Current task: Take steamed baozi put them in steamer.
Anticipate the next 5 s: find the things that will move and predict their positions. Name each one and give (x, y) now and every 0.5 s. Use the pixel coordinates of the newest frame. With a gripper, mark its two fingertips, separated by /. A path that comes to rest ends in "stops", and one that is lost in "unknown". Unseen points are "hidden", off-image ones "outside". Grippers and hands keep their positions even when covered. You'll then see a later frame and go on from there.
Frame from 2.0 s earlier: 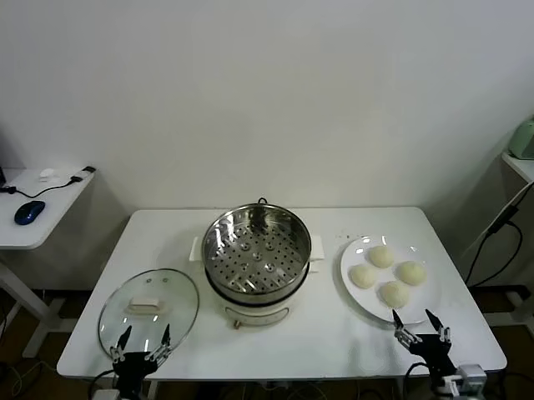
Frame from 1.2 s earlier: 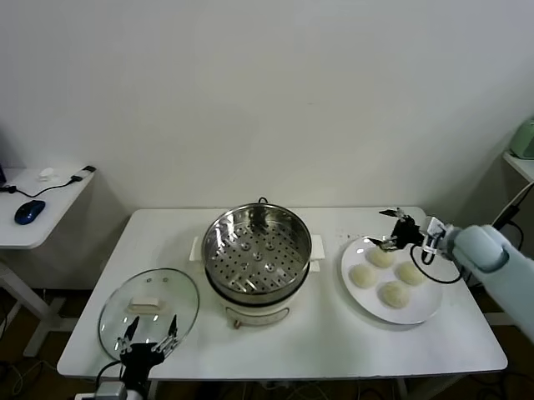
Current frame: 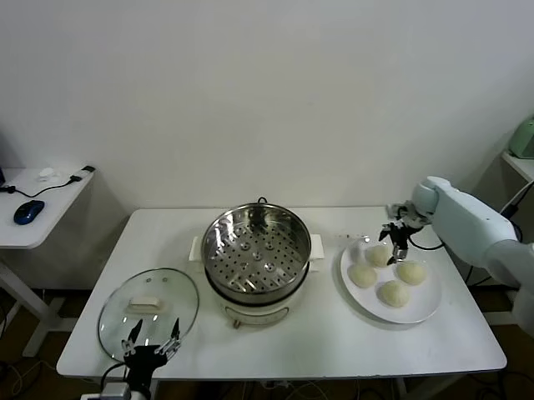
white baozi: (381, 256) (380, 255) (380, 253) (348, 213) (281, 206) (261, 229) (258, 233) stops
robot's right gripper: (381, 241)/(387, 265) (380, 245)/(385, 266) (379, 239)/(384, 255) (322, 181)/(334, 197) (262, 210)/(283, 216) (251, 228)/(271, 231) (243, 226)/(272, 231) (293, 189)/(322, 205) (368, 235)/(382, 263) (371, 259)/(376, 286) (365, 264)/(367, 286)

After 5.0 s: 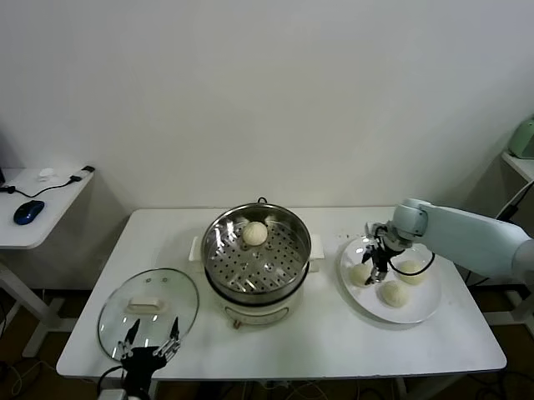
white baozi: (361, 275) (323, 257) (285, 238) (252, 226) (241, 238) (229, 251) stops
white baozi: (395, 294) (395, 294) (395, 294) (395, 294) (395, 294) (395, 294) (395, 294) (395, 294) (394, 293) (393, 286) (354, 241)
robot's left gripper: (140, 319)/(177, 317) (144, 317)/(181, 314) (146, 311)/(183, 309) (144, 308)/(181, 306) (146, 311)/(183, 308) (148, 310)/(185, 308) (146, 307)/(183, 305) (144, 309)/(180, 307) (143, 313)/(180, 310) (146, 312)/(182, 309) (147, 311)/(184, 309)
robot's right gripper: (365, 264)/(367, 286) (363, 233)/(366, 254) (303, 195)/(308, 219) (245, 223)/(247, 247) (231, 237)/(231, 260) (234, 229)/(235, 258) (335, 208)/(345, 237) (396, 257)/(407, 285) (395, 278)/(404, 306) (397, 282)/(403, 301) (351, 216)/(362, 235)

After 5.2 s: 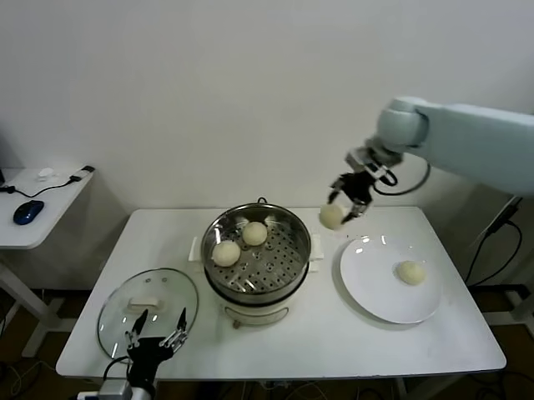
white baozi: (332, 217) (273, 260) (263, 270) (255, 278) stops
white baozi: (411, 273) (411, 273) (411, 273) (411, 273) (411, 273) (411, 273) (410, 272) (399, 259) (370, 220) (312, 220) (285, 243)
robot's left gripper: (147, 310)/(184, 308) (146, 312)/(183, 310) (147, 312)/(184, 310) (147, 310)/(185, 308) (147, 305)/(185, 303) (147, 313)/(184, 311) (147, 316)/(184, 314) (148, 316)/(185, 314) (152, 313)/(190, 312) (159, 311)/(196, 310) (160, 313)/(197, 312)
robot's right gripper: (313, 208)/(330, 226) (258, 258)/(282, 264) (241, 275)/(269, 278) (262, 238)/(296, 248) (383, 214)/(405, 239) (415, 247)/(427, 273) (411, 257)/(419, 283) (411, 261)/(417, 281) (377, 213)/(382, 233) (300, 206)/(305, 228) (283, 237)/(288, 258)

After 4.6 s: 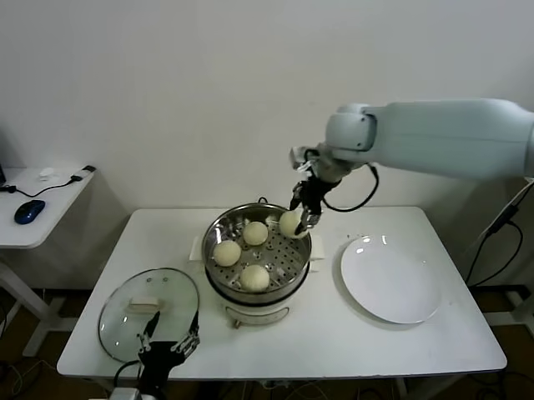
white baozi: (294, 224) (282, 250) (278, 255) stops
robot's left gripper: (159, 312)/(197, 311) (160, 313)/(197, 312) (160, 312)/(197, 312) (156, 305)/(193, 304) (143, 297)/(181, 297) (136, 298)/(175, 301) (108, 292)/(144, 301) (121, 299)/(137, 314) (133, 291)/(143, 306) (138, 288)/(144, 300) (139, 293)/(140, 295)
robot's right gripper: (292, 216)/(298, 239) (282, 240)/(286, 261) (274, 234)/(280, 262) (289, 161)/(280, 189) (371, 157)/(347, 176) (417, 240)/(388, 247) (420, 278)/(390, 280) (421, 288)/(390, 289) (424, 294)/(393, 294) stops

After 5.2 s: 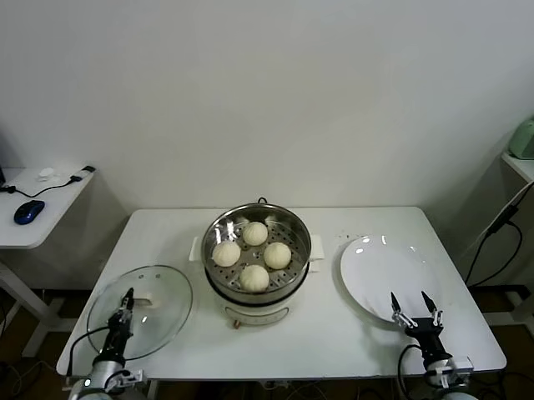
glass lid with white handle: (139, 312) (120, 267) (186, 248) (239, 239) (257, 242) (256, 248) stops
robot's left gripper: (133, 289)/(134, 291) (108, 242)/(109, 244) (164, 215)/(165, 218) (233, 210)/(234, 212) (251, 216)/(252, 218) (249, 219)/(249, 221) (251, 218)/(253, 226) (253, 209)/(261, 232) (197, 224)/(222, 246) (137, 259)/(174, 268) (133, 287)/(168, 290)
robot's right gripper: (421, 295)/(390, 295) (425, 293)/(393, 294) (425, 295)/(392, 296) (427, 300)/(394, 301) (431, 303)/(398, 303) (431, 301)/(398, 301) (426, 297)/(393, 298) (426, 295)/(392, 296) (421, 293)/(388, 294) (416, 292)/(383, 293) (415, 293)/(382, 294)

